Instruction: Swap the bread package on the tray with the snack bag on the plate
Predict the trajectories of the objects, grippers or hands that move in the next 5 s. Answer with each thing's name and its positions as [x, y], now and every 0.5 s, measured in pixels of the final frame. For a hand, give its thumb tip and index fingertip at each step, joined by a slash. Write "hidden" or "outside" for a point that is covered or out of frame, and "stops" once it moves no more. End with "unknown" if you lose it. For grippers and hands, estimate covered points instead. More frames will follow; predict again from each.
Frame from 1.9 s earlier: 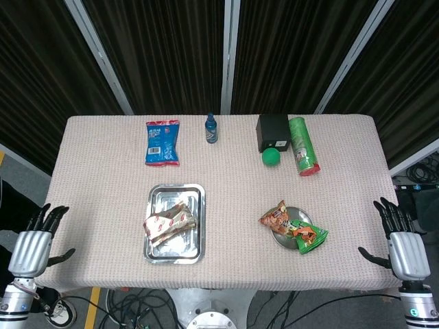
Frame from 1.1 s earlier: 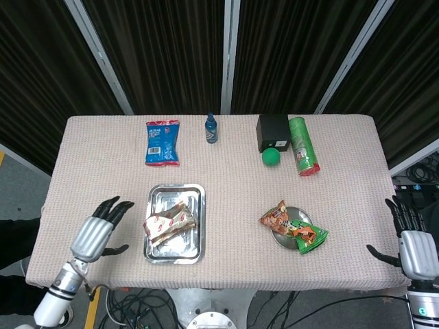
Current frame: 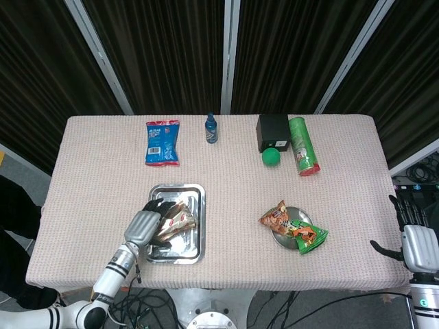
gold foil bread package: [169, 223] [169, 224] [184, 208] [212, 191] [232, 187] [235, 188] stops
green and orange snack bag: [293, 228] [293, 228] [293, 228] [293, 228] [293, 228] [293, 228] [293, 228] [293, 228] [291, 228] [279, 223] [238, 229]
left robot hand: [171, 245]/[176, 203] [170, 238]/[174, 211] [182, 222]/[187, 197] [211, 202]/[217, 179] [229, 191]/[237, 158] [187, 195]/[195, 151] [107, 229]/[102, 185] [81, 246]/[71, 202] [75, 250]/[65, 206] [75, 249]/[63, 205] [73, 249]/[59, 206]
right robot hand: [370, 241]/[389, 195] [370, 241]/[389, 197] [373, 242]/[392, 198] [376, 242]/[397, 198] [376, 241]/[398, 199] [355, 244]/[372, 199] [314, 243]/[323, 197] [295, 241]/[301, 199] [288, 240]/[291, 211] [279, 234]/[277, 212] [242, 237]/[232, 216]

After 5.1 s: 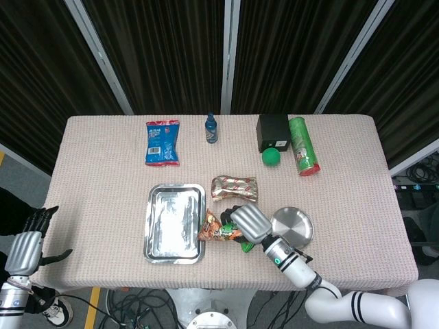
gold foil bread package: [235, 188] [235, 188] [235, 188] [235, 188] [236, 189] [251, 197] [284, 215] [290, 220] stops
left robot hand: [72, 249]/[58, 206] [71, 249]/[56, 206] [70, 249]/[55, 205] [70, 249]/[54, 205] [69, 250]/[54, 207] [70, 251]/[56, 207] [75, 250]/[62, 206] [84, 249]/[76, 205] [137, 248]/[146, 203] [201, 253]/[222, 213] [215, 251]/[236, 218]
right robot hand: [233, 239]/[222, 217] [239, 236]/[222, 200] [245, 219]/[228, 178] [240, 208]/[226, 169] [238, 205]/[227, 175] [253, 207]/[247, 183] [287, 226]/[280, 201] [304, 228]/[298, 187] [349, 215]/[364, 167] [374, 212]/[397, 165] [378, 210]/[402, 163]

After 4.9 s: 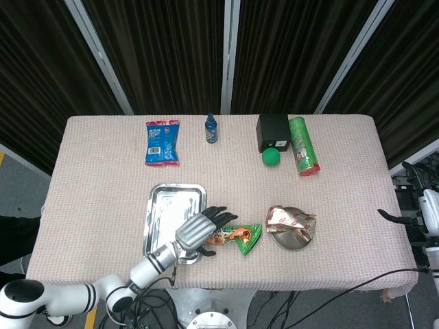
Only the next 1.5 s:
green and orange snack bag: [228, 234] [228, 234] [219, 227] [186, 216]
left robot hand: [215, 253]/[238, 217] [215, 246]/[229, 222] [206, 238]/[218, 217] [176, 228]/[188, 202]

